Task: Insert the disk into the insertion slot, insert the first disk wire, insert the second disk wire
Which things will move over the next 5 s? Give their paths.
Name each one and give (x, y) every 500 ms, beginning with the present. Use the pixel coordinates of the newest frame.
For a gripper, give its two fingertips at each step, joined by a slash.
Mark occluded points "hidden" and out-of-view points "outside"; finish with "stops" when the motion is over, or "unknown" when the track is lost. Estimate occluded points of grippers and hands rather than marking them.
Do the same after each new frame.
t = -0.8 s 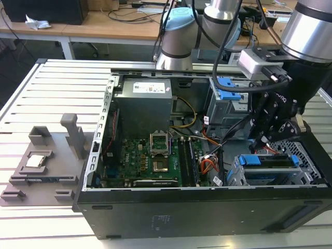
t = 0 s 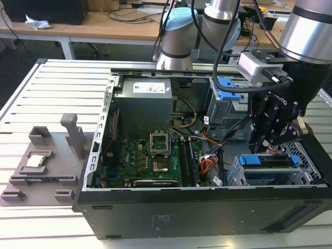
blue SATA data cable: (254, 147) (254, 147) (254, 147) (254, 147) (255, 148) (257, 149) (260, 150) (262, 150) (264, 151) stops
gripper: (256, 141)/(262, 148) (256, 141)/(262, 149) (257, 143)/(261, 147) (259, 144)/(260, 146) (261, 144)/(262, 146) (265, 146)/(266, 147) (267, 150)/(269, 151) (268, 150)/(269, 152) (271, 149)/(272, 151) stops

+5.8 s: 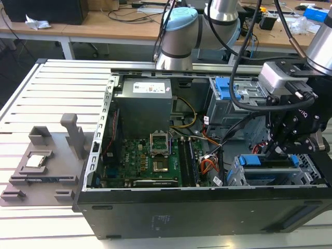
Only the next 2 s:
gripper: (272, 151)/(273, 153) (272, 152)/(273, 154) (272, 153)/(273, 155) (271, 151)/(275, 156) (279, 139)/(282, 144)

